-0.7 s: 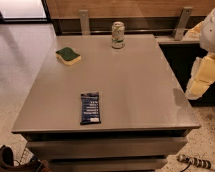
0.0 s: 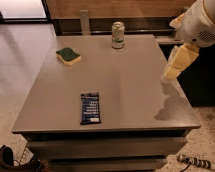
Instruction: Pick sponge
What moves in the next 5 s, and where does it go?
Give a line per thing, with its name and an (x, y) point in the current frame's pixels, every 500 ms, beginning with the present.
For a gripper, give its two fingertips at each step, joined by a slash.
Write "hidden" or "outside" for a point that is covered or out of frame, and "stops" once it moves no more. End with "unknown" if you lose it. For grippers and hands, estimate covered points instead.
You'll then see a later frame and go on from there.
robot gripper: (165, 80)/(170, 24) (132, 75)/(147, 28) (99, 69)/(123, 31) (91, 61)/(121, 25) (89, 58)/(121, 23) (80, 61)/(109, 31) (71, 64)/(98, 37) (62, 66)/(88, 42) (57, 69)/(82, 47) (58, 64)/(74, 51) (59, 63)/(72, 52)

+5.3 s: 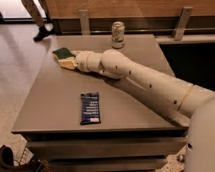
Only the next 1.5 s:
green and yellow sponge: (64, 56) (66, 54) (71, 45) (75, 37)
robot gripper: (59, 62)/(71, 53) (61, 60)/(72, 51) (67, 51)/(78, 41) (71, 44)/(83, 33)

